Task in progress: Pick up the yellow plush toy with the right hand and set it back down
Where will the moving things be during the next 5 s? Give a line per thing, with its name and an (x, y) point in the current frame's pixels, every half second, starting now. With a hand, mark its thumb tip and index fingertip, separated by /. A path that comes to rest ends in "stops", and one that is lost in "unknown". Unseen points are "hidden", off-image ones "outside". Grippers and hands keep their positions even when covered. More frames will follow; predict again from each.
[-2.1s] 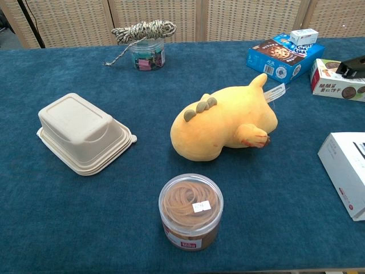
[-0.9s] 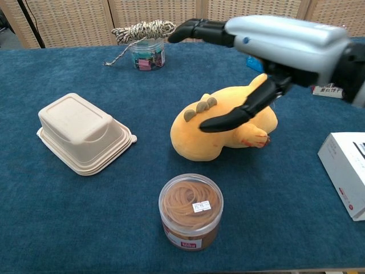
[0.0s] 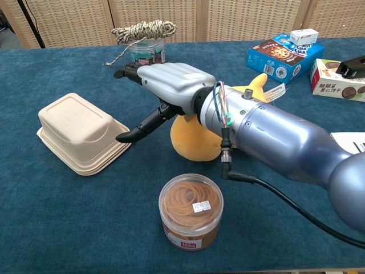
yellow plush toy: (224, 120) (225, 121) (229, 123) (236, 117) (229, 120) (225, 121) (225, 121) (225, 122) (227, 122) (230, 119) (229, 119)
five-fingered robot hand: (116, 138)/(115, 76) (123, 141)/(122, 82) (150, 137)/(153, 86) (175, 111)/(183, 75) (166, 100)/(173, 62) (135, 134)/(135, 71) (130, 159)/(127, 90) (120, 163)/(120, 96) (138, 146)/(143, 94) (159, 119)/(167, 79) (164, 107)/(172, 69)

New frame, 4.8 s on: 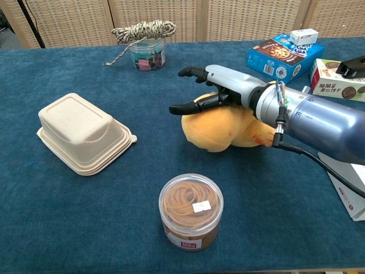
yellow plush toy: (232, 118) (225, 121) (224, 121) (224, 120) (226, 122) (231, 119) (235, 118) (238, 115) (239, 116) (243, 114) (235, 117)
five-fingered robot hand: (169, 109)/(179, 74) (155, 104)/(162, 60) (122, 131)/(124, 70) (114, 158)/(112, 91) (133, 152)/(136, 94) (157, 128)/(165, 82) (171, 116)/(181, 76) (180, 103)/(191, 71) (188, 91)/(195, 74) (203, 80)/(210, 70) (206, 69)/(212, 56)

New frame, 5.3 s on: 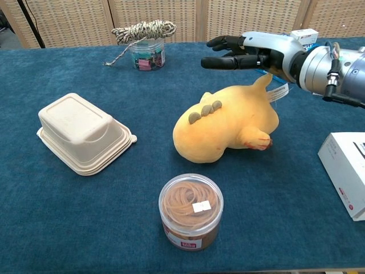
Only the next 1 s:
five-fingered robot hand: (201, 63)/(207, 45) (229, 57)/(226, 17) outside

